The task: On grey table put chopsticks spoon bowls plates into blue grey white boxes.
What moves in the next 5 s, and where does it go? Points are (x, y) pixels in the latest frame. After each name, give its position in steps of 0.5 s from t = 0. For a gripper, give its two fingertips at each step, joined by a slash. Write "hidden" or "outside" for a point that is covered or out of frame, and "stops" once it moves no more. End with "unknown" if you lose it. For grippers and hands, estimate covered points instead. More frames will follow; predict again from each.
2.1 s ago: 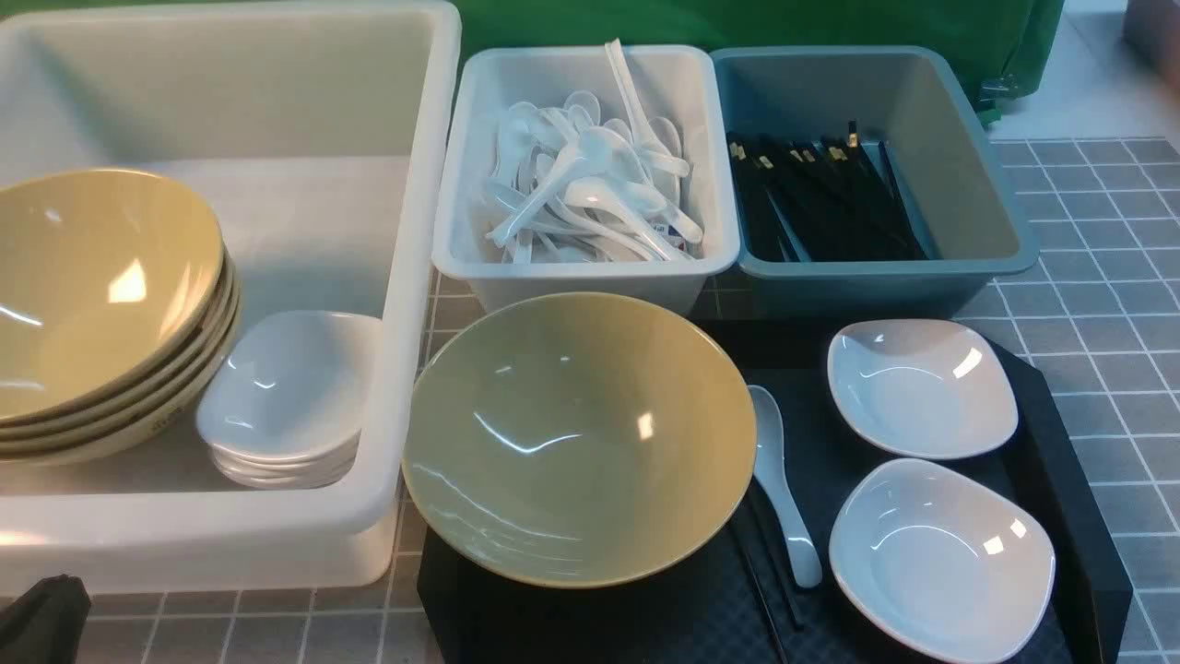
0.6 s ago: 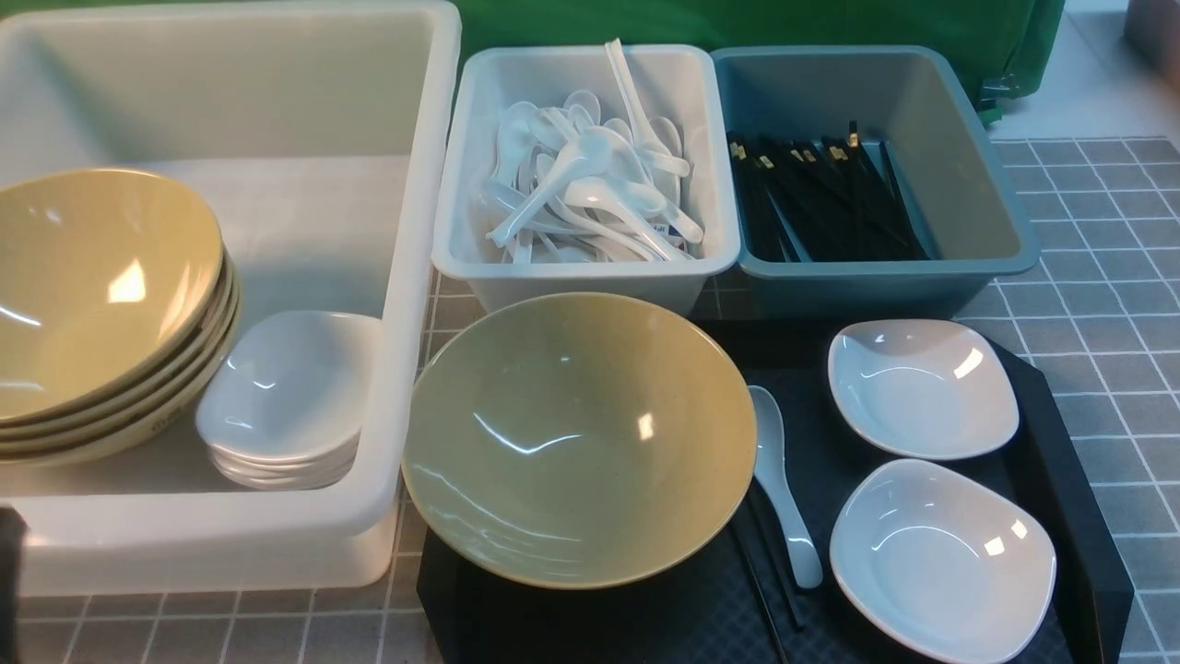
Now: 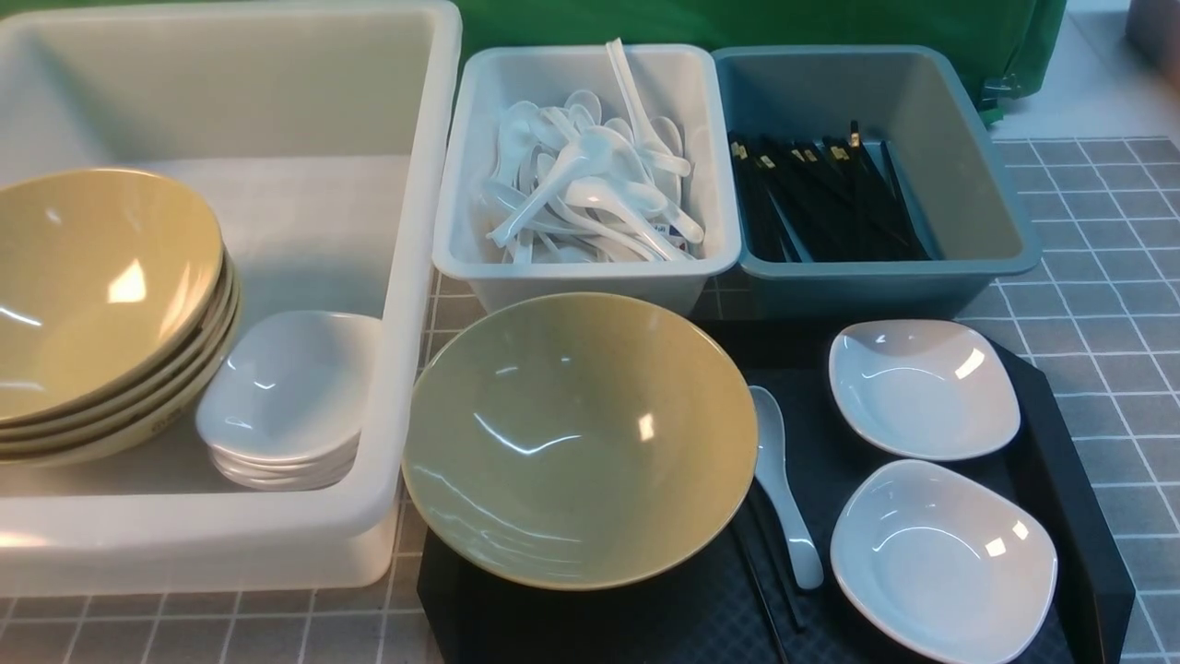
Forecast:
large yellow bowl: (581, 439) (616, 449) (651, 460) (686, 470) (693, 469) (700, 463) (591, 295) (264, 108) (36, 219) (50, 280) (50, 280)
black chopstick: (734, 527) (746, 526) (758, 525) (771, 524) stops
robot's left gripper: outside outside (616, 379)/(616, 379) (825, 498)/(825, 498) (615, 354)/(648, 376) (579, 399)/(608, 419) (584, 194)/(586, 195) outside outside outside (94, 77)/(96, 77)
robot's right gripper: outside outside (1141, 534)/(1146, 531) (1139, 533)/(1145, 530) (1139, 525)/(1145, 523) (1135, 524)/(1140, 521) (1132, 536)/(1137, 533) (1131, 531)/(1137, 527) (1121, 537)/(1128, 534) (1090, 589)/(1115, 580) (984, 534)/(1043, 504)

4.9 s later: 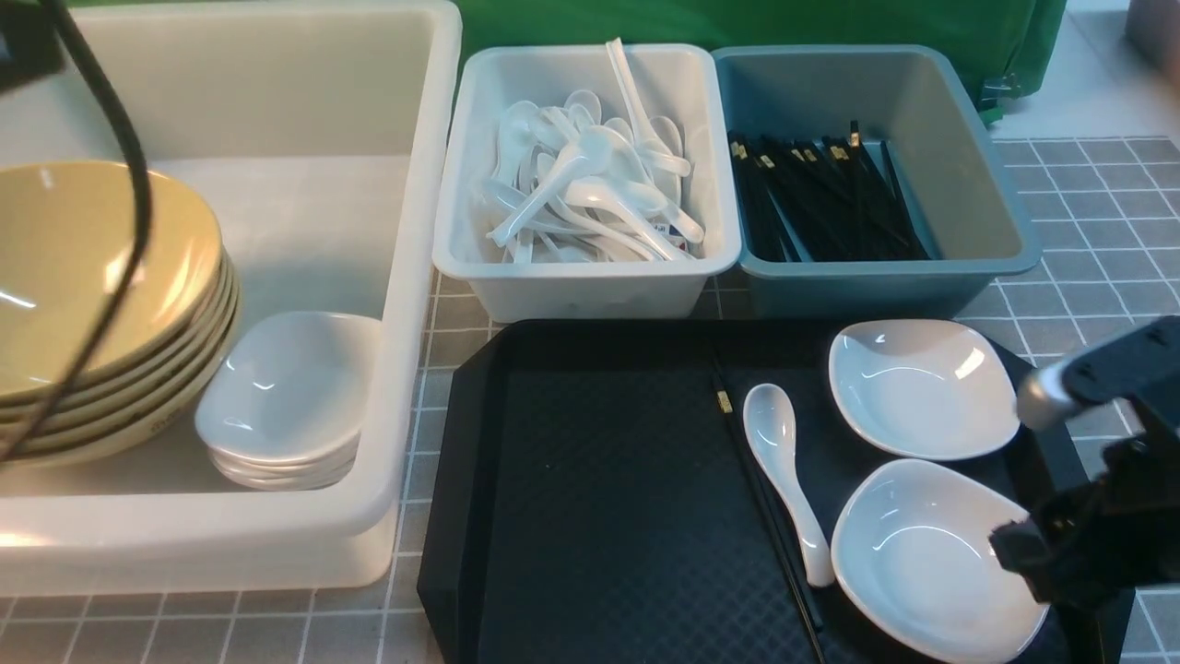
small white dish: (942, 561) (924, 563) (758, 428) (450, 290) (297, 360) (294, 369) (291, 378) stops
small white dish: (922, 387) (922, 387) (922, 387) (922, 387) (920, 392) (916, 404) (912, 415) (909, 422) (869, 372) (769, 245) (367, 296)
white soup spoon: (785, 478) (785, 478) (775, 459) (771, 441) stops
robot's left gripper: (53, 35)/(62, 35) outside outside outside outside outside outside stops
robot's right gripper: (1005, 555)/(1065, 525) (962, 548)/(1003, 528) (907, 320)/(915, 317) (422, 216)/(430, 212) (333, 259)/(380, 227) (905, 338)/(959, 321) (913, 400)/(918, 399) (889, 416)/(906, 411) (919, 439)/(977, 437) (887, 270)/(895, 268) (363, 237)/(373, 231)

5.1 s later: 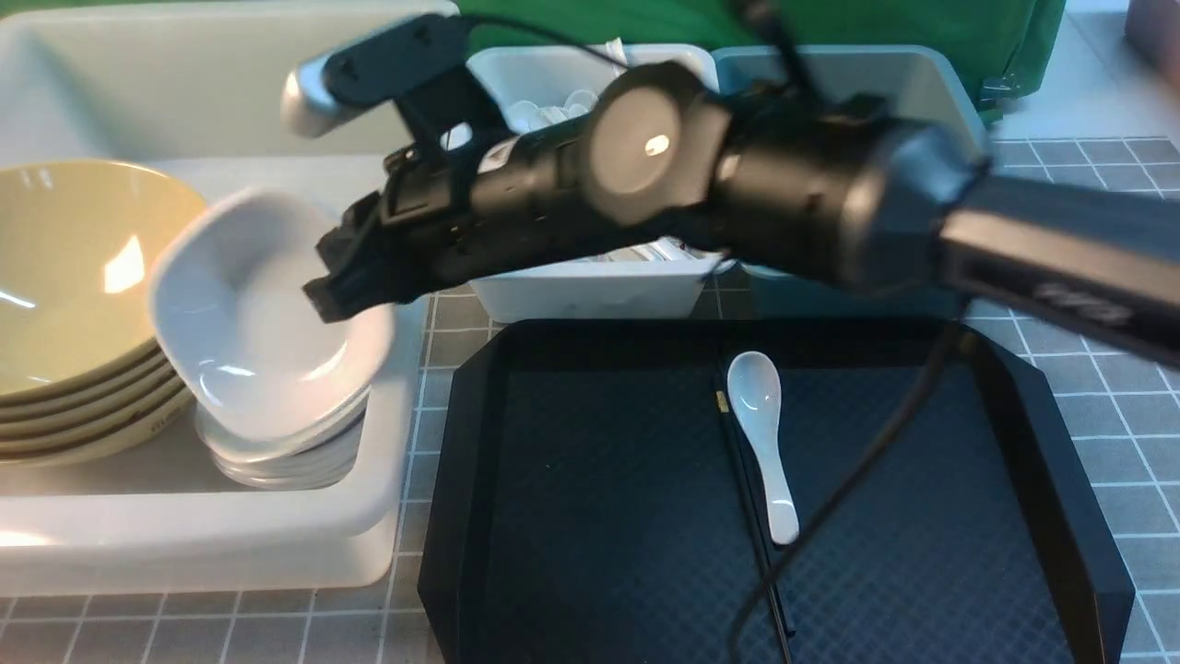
small white dish: (271, 315) (286, 376) stops
white soup spoon: (763, 443) (763, 443) (763, 443) (763, 443) (763, 443) (763, 443) (763, 444) (771, 468) (784, 498) (798, 490) (757, 387)
black chopstick: (752, 489) (752, 489) (752, 489) (752, 489) (752, 489) (752, 489) (752, 489) (751, 490) (745, 492) (726, 497) (723, 498)
black chopstick: (752, 524) (752, 524) (752, 524) (752, 524) (752, 524) (752, 524) (752, 524) (750, 525) (744, 526) (728, 527) (725, 527)
robot's left gripper: outside outside (45, 447)/(46, 447) (265, 279)/(266, 279) (196, 318)/(196, 318) (291, 276)/(292, 276) (142, 432)/(142, 432) (77, 546)/(77, 546) (89, 537)/(90, 538) (88, 533)/(88, 533) (75, 516)/(76, 517)
robot's right gripper: (335, 257)/(351, 247) (440, 200)/(476, 164) (790, 332)/(794, 328) (911, 476)/(915, 472) (932, 498)/(937, 492) (876, 516)/(893, 505) (737, 487)/(777, 470) (754, 487)/(764, 482) (768, 524)/(811, 500) (795, 523)/(813, 510) (639, 132)/(659, 119)

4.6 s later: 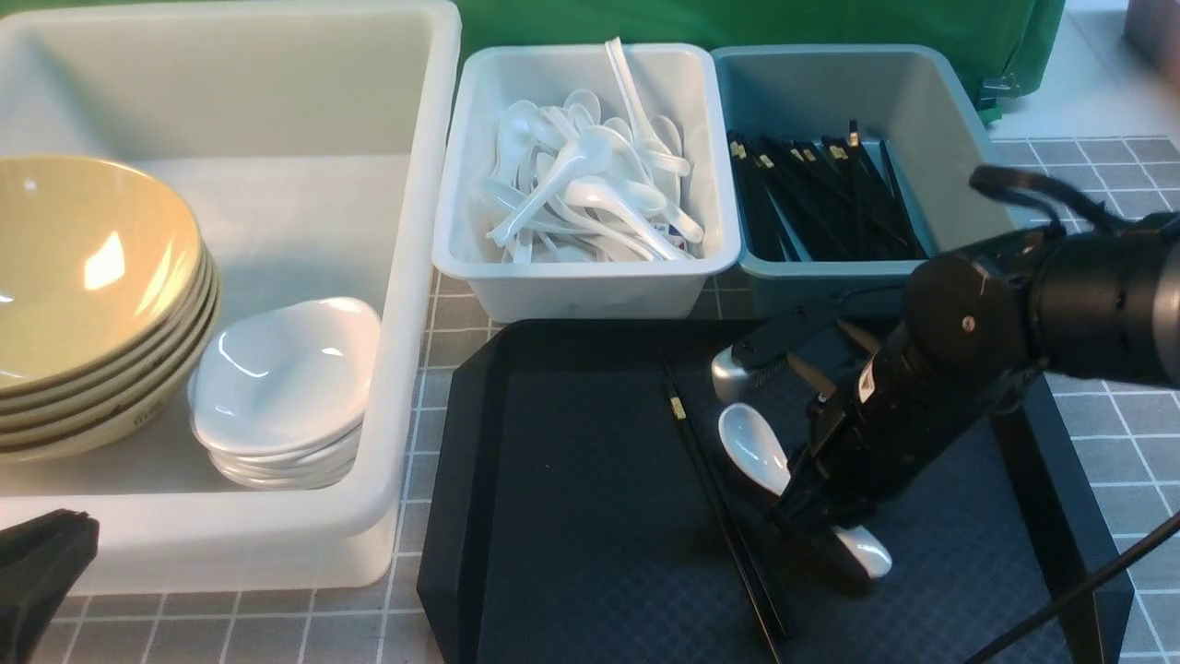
white soup spoon: (800, 489) (746, 361) (693, 234) (671, 183) stops
black chopstick: (723, 498) (723, 498) (723, 498) (722, 498) (699, 510) (696, 495) (695, 481) (693, 482) (680, 485) (680, 485) (727, 427)
black chopstick: (725, 527) (725, 527) (725, 527) (722, 527) (709, 536) (709, 532) (710, 526) (708, 522) (699, 522) stops
robot's left gripper: (81, 532)/(82, 532) (75, 516)/(76, 517) (75, 517)/(75, 517) (73, 514)/(74, 514) stops
robot's right gripper: (805, 516)/(823, 503) (612, 83)/(633, 71) (695, 190)/(741, 173) (690, 541)/(733, 501) (708, 550)/(733, 524) (728, 440)/(731, 437) (739, 489)/(770, 457) (712, 531)/(740, 502) (707, 445)/(710, 441) (735, 501)/(748, 486) (729, 524)/(736, 515)

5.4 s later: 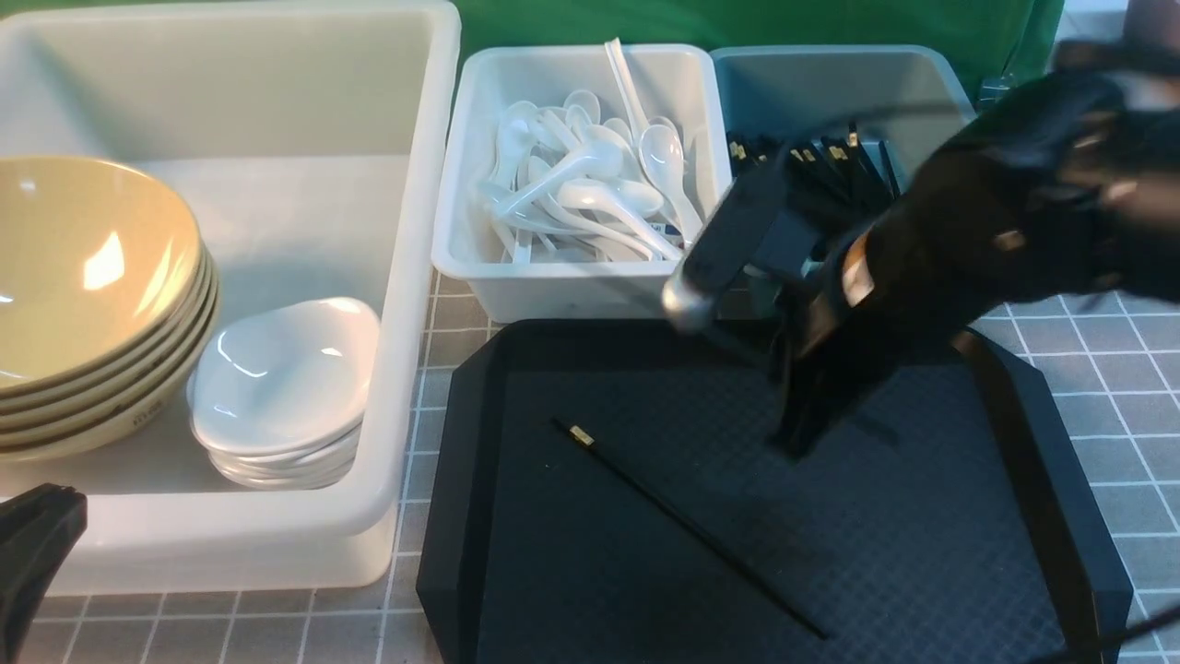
black chopstick: (774, 369) (820, 83) (839, 199) stops
black chopstick: (690, 527) (690, 527) (690, 527) (690, 529) (820, 144) (804, 140) (809, 142) stops
robot's right gripper: (790, 386)/(794, 379) (846, 101)/(887, 83) (715, 501)/(746, 468) (679, 531)/(686, 522) (764, 95)/(771, 90) (830, 97)/(878, 88) (1089, 38)/(1095, 35) (1045, 541)/(1050, 538) outside outside outside

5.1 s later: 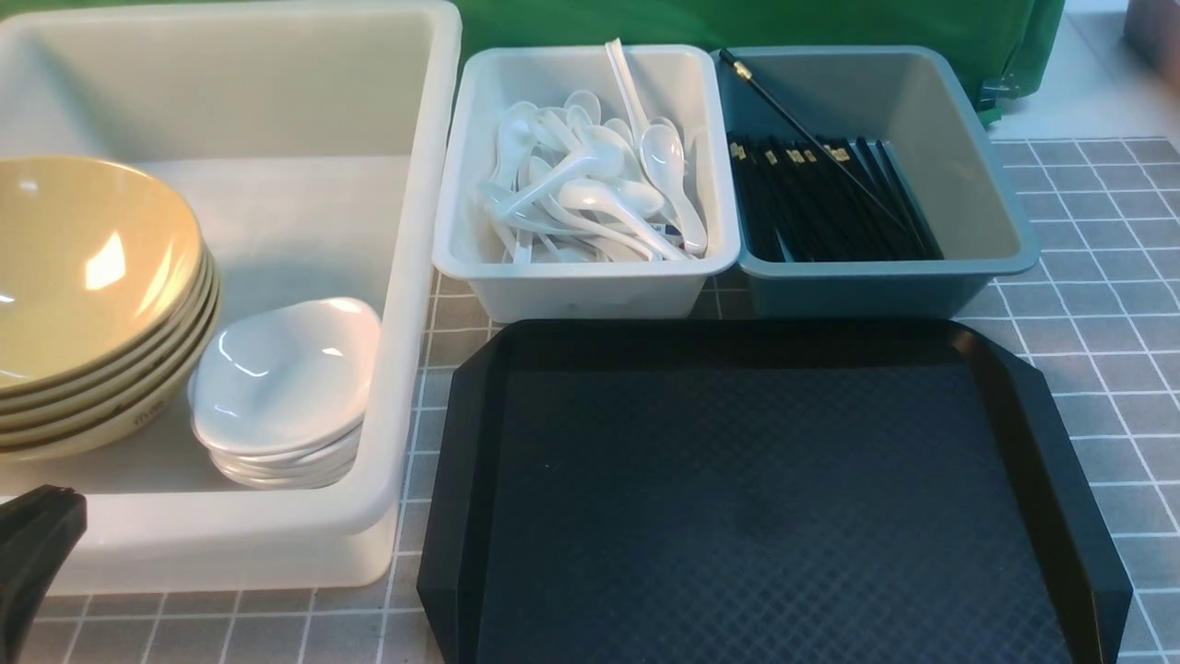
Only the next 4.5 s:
robot's left gripper: (69, 507)/(70, 508) (70, 508)/(71, 508) (70, 508)/(71, 508) (70, 508)/(71, 508) (67, 511)/(67, 512) (57, 583)/(57, 583) (70, 593)/(70, 593) stops

